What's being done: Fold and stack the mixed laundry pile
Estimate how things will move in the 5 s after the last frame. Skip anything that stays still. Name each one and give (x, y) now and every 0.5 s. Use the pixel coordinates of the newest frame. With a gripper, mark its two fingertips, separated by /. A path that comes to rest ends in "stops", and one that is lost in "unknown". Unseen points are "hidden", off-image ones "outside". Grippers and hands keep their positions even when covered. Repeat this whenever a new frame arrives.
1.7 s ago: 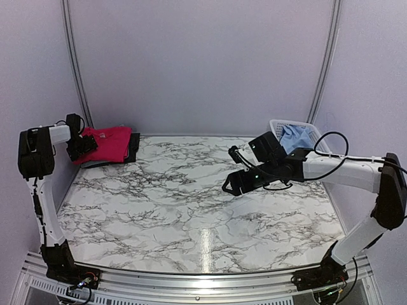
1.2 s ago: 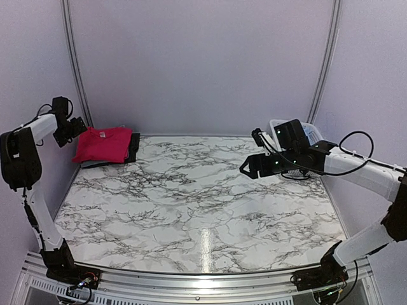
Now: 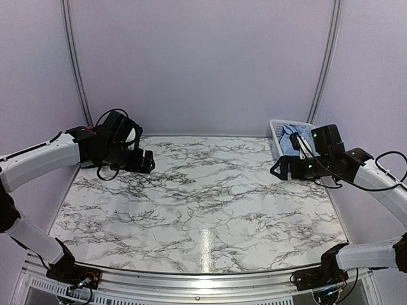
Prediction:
blue long-sleeved shirt: (298, 146) (298, 146) (297, 146) (297, 145) (298, 141) (258, 148) (218, 155) (190, 197) (189, 226) (189, 226) (179, 220)
robot's left gripper: (130, 164)/(154, 166) (130, 162)/(154, 163) (131, 117)/(154, 109) (137, 118)/(156, 105) (141, 114)/(158, 98) (125, 149)/(143, 134) (113, 145)/(132, 130) (108, 158)/(128, 147) (131, 210)/(153, 211) (138, 227)/(148, 229) (138, 204)/(138, 204)
robot's right gripper: (272, 170)/(292, 172) (304, 131)/(324, 138) (291, 143)/(306, 146) (293, 140)/(293, 140) (295, 116)/(295, 116) (289, 65)/(289, 65) (249, 16)/(249, 16) (262, 141)/(275, 145) (237, 187)/(249, 183) (250, 210)/(260, 204) (264, 207)/(264, 207)

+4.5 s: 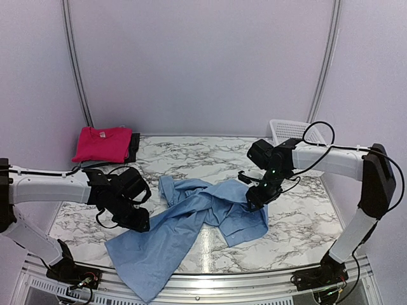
blue long-sleeved shirt: (189, 226) (179, 220) (186, 176) (196, 134) (210, 138) (202, 172) (196, 181) (190, 190) (189, 191) (195, 198) (200, 205)
robot's left gripper: (138, 227)/(148, 229) (138, 204)/(138, 204) (137, 125)/(137, 125) (141, 98)/(141, 98) (148, 92)/(148, 92) (138, 129)/(142, 130) (162, 161)/(184, 173) (199, 211)/(213, 232) (211, 228)/(219, 247) (207, 250)/(207, 250) (212, 231)/(215, 263)
robot's right gripper: (250, 210)/(260, 204) (264, 207)/(264, 207) (275, 97)/(275, 97) (301, 57)/(301, 57) (330, 34)/(330, 34) (266, 66)/(266, 66) (254, 130)/(271, 130) (230, 166)/(241, 167) (225, 176)/(236, 177) (231, 178)/(242, 179) (237, 180)/(249, 181)

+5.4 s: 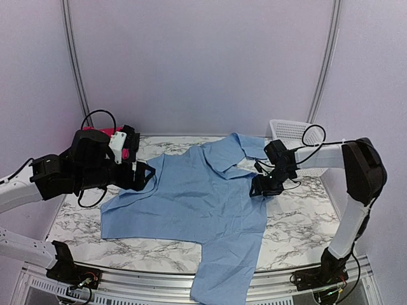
blue long-sleeved shirt: (200, 207) (200, 207) (202, 208) (205, 211) (207, 213) (207, 213) (206, 212) (206, 211) (205, 211) stops
robot's left gripper: (131, 165)/(155, 172) (137, 173)/(155, 171) (161, 169)/(163, 169) (117, 152)/(126, 151) (129, 152)/(145, 153) (141, 184)/(156, 188) (140, 195)/(154, 201) (139, 193)/(153, 200) (138, 193)/(151, 200) (134, 193)/(148, 200) (132, 194)/(145, 201)
robot's right gripper: (251, 195)/(264, 195) (243, 175)/(256, 175) (231, 197)/(243, 196) (250, 206)/(262, 206) (249, 156)/(262, 157) (248, 168)/(259, 168) (251, 168)/(252, 168) (252, 136)/(252, 136) (242, 165)/(254, 164) (241, 166)/(245, 165) (246, 155)/(246, 155)

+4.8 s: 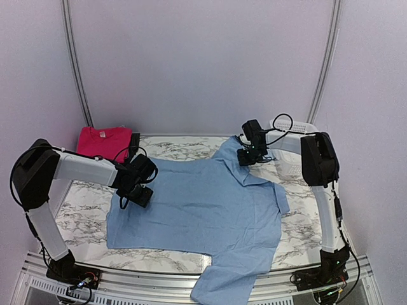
blue long-sleeved shirt: (202, 210) (203, 208) (203, 209) (203, 209) (203, 204) (203, 199) stops
robot's left gripper: (131, 194)/(145, 201) (132, 194)/(145, 201) (126, 192)/(145, 202) (121, 183)/(143, 186) (121, 197)/(143, 199) (122, 181)/(143, 181) (106, 198)/(124, 191) (105, 224)/(122, 216) (103, 232)/(120, 223) (103, 233)/(120, 224) (104, 235)/(117, 227)
robot's right gripper: (244, 164)/(244, 164) (246, 135)/(246, 135) (237, 145)/(252, 136) (234, 144)/(249, 140) (247, 180)/(260, 179) (242, 159)/(255, 159) (243, 179)/(257, 179) (247, 251)/(261, 248) (250, 260)/(265, 252) (257, 260)/(262, 255) (257, 258)/(257, 258)

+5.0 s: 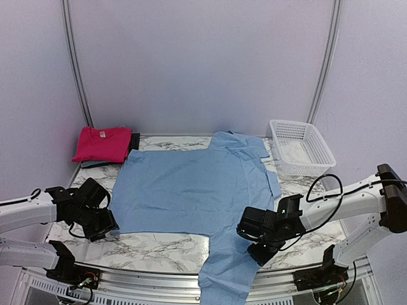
blue long-sleeved shirt: (203, 199) (203, 199) (202, 199) (205, 190) (205, 189) (205, 189) (204, 188) (196, 197) stops
robot's left gripper: (105, 235)/(118, 228) (114, 233)/(114, 232) (108, 223)/(108, 223) (111, 194)/(111, 194) (115, 191)/(119, 189) (120, 187)/(133, 183) (133, 201)/(142, 198) (116, 213)/(133, 210) (161, 204)/(181, 218) (232, 241)/(238, 260) (228, 253)/(230, 263)
robot's right gripper: (257, 258)/(257, 258) (257, 254)/(257, 254) (252, 237)/(252, 237) (260, 190)/(260, 190) (256, 181)/(260, 178) (259, 188)/(266, 187) (250, 203)/(255, 203) (248, 221)/(255, 221) (254, 200)/(262, 200) (258, 199)/(267, 199) (257, 191)/(265, 191)

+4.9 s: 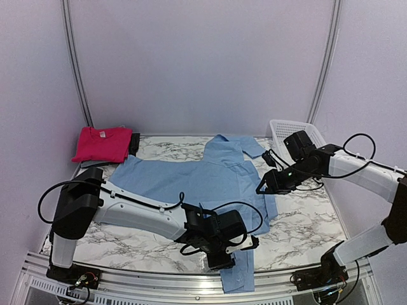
blue long-sleeved shirt: (195, 199) (193, 195) (192, 192) (192, 192) (192, 192) (192, 192) (192, 192) (192, 191) (192, 191) (192, 188) (192, 186)
robot's left gripper: (227, 252)/(230, 268) (228, 250)/(228, 250) (204, 194)/(204, 194) (178, 179)/(191, 186) (152, 179)/(173, 183) (139, 174)/(162, 173) (148, 182)/(167, 172) (165, 175)/(183, 181) (185, 173)/(185, 173) (177, 126)/(177, 126) (182, 115)/(182, 115)
robot's right gripper: (257, 191)/(265, 191) (255, 186)/(263, 186) (248, 177)/(255, 176) (232, 193)/(239, 193) (215, 201)/(222, 200) (215, 205)/(215, 205) (200, 171)/(200, 171) (193, 165)/(193, 165) (193, 165)/(194, 166) (222, 146)/(226, 149) (225, 185)/(230, 187)

